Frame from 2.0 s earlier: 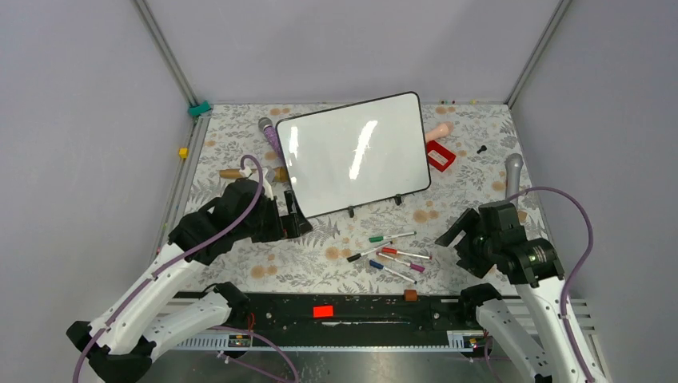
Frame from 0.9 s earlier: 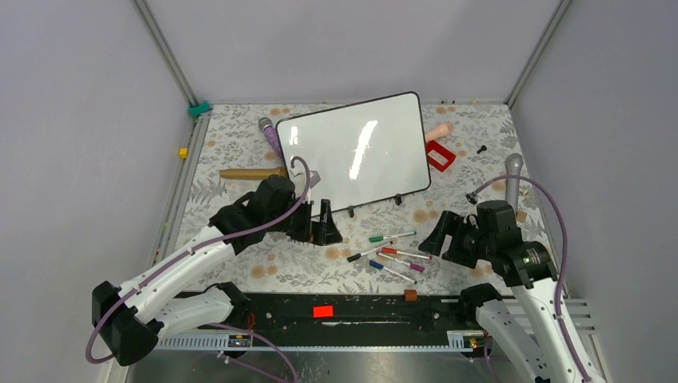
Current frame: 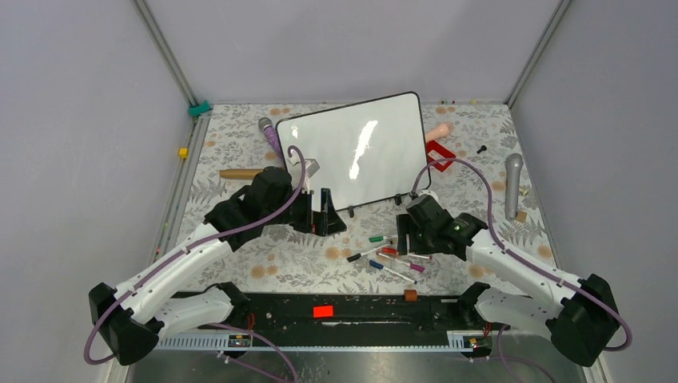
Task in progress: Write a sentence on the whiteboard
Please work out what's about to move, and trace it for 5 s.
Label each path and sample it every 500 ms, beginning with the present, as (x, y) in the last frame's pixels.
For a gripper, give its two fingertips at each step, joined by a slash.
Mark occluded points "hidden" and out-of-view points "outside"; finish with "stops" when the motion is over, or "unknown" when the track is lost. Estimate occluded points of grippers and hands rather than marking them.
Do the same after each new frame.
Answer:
red marker: (408, 254) (408, 254) (408, 251) (405, 236) (405, 234) (407, 230) (409, 225) (400, 213) (381, 199) (369, 188) (354, 215)
red marker cap: (389, 251) (389, 251) (389, 248) (387, 241) (387, 241) (392, 239) (396, 237) (390, 230) (374, 219) (363, 210) (344, 235)
robot's left gripper: (322, 221)/(346, 226) (319, 222)/(343, 228) (316, 223)/(341, 231) (315, 223)/(340, 232) (314, 223)/(338, 232) (307, 226)/(330, 236) (305, 228)/(328, 239) (329, 227)/(349, 235) (362, 217)/(373, 219) (370, 215)/(371, 215) (346, 244)/(347, 246)
robot's right gripper: (399, 249)/(421, 247) (403, 254)/(427, 256) (396, 248)/(420, 250) (383, 235)/(409, 236) (401, 234)/(415, 244) (402, 232)/(413, 243) (415, 240)/(415, 240) (401, 212)/(401, 212) (368, 189)/(368, 189) (363, 187)/(372, 190) (378, 200)/(393, 198)

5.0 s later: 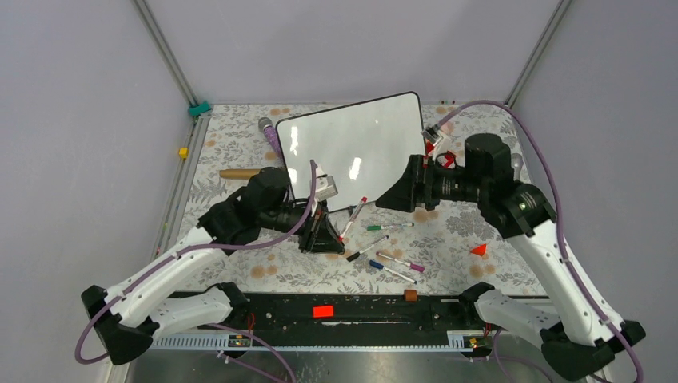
red marker: (353, 218) (364, 232) (369, 238) (373, 244) (367, 234) (363, 225) (360, 225) (369, 230) stops
red marker cap: (342, 238) (347, 249) (351, 252) (353, 255) (346, 242) (340, 231) (338, 233) (344, 238) (346, 234) stops
robot's left gripper: (344, 246)/(345, 248) (349, 257)/(349, 259) (353, 258)/(353, 261) (354, 248)/(355, 254) (348, 237)/(352, 250) (349, 237)/(351, 244) (346, 240)/(346, 243) (349, 246)/(349, 248) (355, 242)/(355, 244) stops
robot's right gripper: (376, 202)/(392, 200) (363, 215)/(372, 214) (365, 233)/(366, 233) (373, 239)/(374, 239) (368, 231)/(369, 231) (359, 220)/(360, 221) (362, 221)/(363, 221) (362, 219)/(369, 220) (366, 230)/(371, 224) (366, 232)/(368, 229) (364, 234)/(365, 232)

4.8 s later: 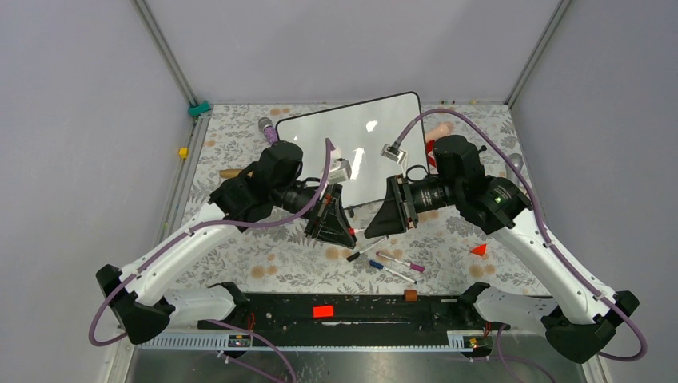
red marker: (374, 229) (371, 230) (369, 227) (386, 226) (410, 223) (418, 220) (421, 218) (429, 221) (436, 216) (449, 219) (435, 208)
red marker cap: (349, 232) (345, 233) (343, 232) (332, 233) (333, 230) (334, 236) (351, 255) (358, 264) stops
robot's left gripper: (357, 241)/(356, 244) (355, 243)/(354, 245) (351, 240)/(351, 242) (334, 245)/(335, 246) (337, 241)/(339, 241) (338, 248)/(340, 248) (334, 246)/(344, 246) (324, 240)/(337, 240) (314, 237)/(328, 237) (305, 225)/(328, 224) (298, 211)/(322, 208)
robot's right gripper: (365, 234)/(367, 231) (362, 233)/(363, 232) (363, 231)/(364, 231) (389, 231)/(390, 230) (405, 222)/(407, 222) (411, 220)/(413, 220) (414, 219)/(416, 220) (417, 222)/(419, 223) (429, 223)/(432, 224) (444, 222)/(446, 223) (420, 204)/(423, 204)

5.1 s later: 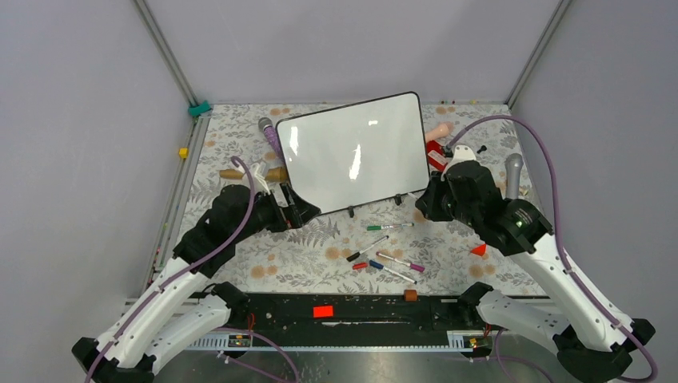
red marker: (428, 203) (421, 199) (406, 178) (394, 166) (394, 166) (391, 167) (391, 167) (391, 163) (387, 162) (384, 154) (382, 151)
robot's left gripper: (296, 213)/(319, 208) (297, 199)/(323, 197) (292, 193)/(314, 188) (289, 187)/(309, 179) (280, 175)/(303, 170) (278, 171)/(302, 171) (284, 169)/(306, 164) (291, 171)/(304, 164) (290, 166)/(303, 161) (271, 158)/(286, 150) (275, 156)/(285, 147)
robot's right gripper: (418, 202)/(420, 202) (412, 198)/(414, 198) (398, 178)/(400, 178) (381, 162)/(383, 162) (387, 166)/(390, 165) (382, 168)/(385, 167) (383, 167)/(386, 166) (383, 162)/(385, 162) (379, 162)/(382, 161) (374, 152)/(377, 152) (372, 151)/(375, 150)

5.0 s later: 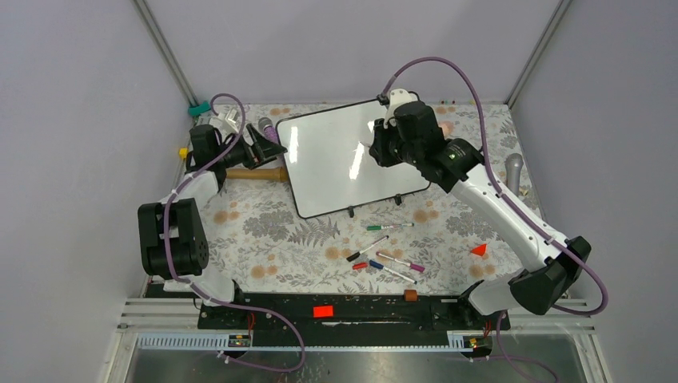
black-framed whiteboard: (355, 154) (355, 154) (355, 154) (355, 154) (355, 154) (356, 154) (360, 155) (363, 156) (366, 159) (369, 163) (371, 164)
robot's left gripper: (276, 156)/(285, 148) (280, 147)/(286, 149) (285, 151)/(288, 153) (290, 153)/(292, 155) (295, 152)/(295, 152) (295, 153)/(295, 153) (300, 156)/(300, 156) (304, 158)/(304, 159) (310, 165)/(310, 166) stops

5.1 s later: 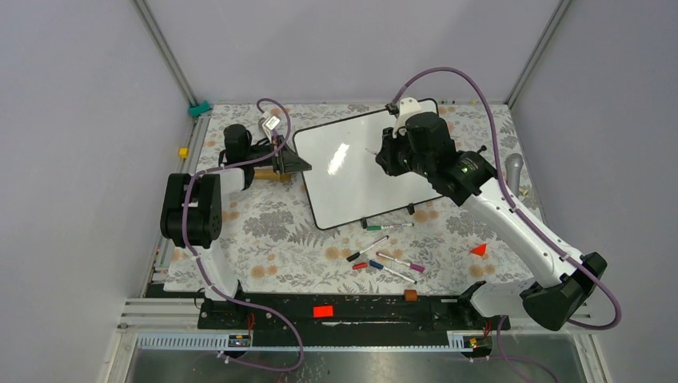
black-framed whiteboard: (371, 164) (371, 164) (372, 170) (374, 178) stops
robot's left gripper: (312, 167)/(312, 167) (311, 168)/(311, 168) (312, 172)/(312, 172) (312, 174)/(312, 174) (313, 171)/(311, 174) (307, 165)/(305, 170) (274, 158)/(281, 154) (247, 189)/(273, 188) (236, 193)/(261, 185) (233, 201)/(253, 185) (254, 188)/(275, 183)

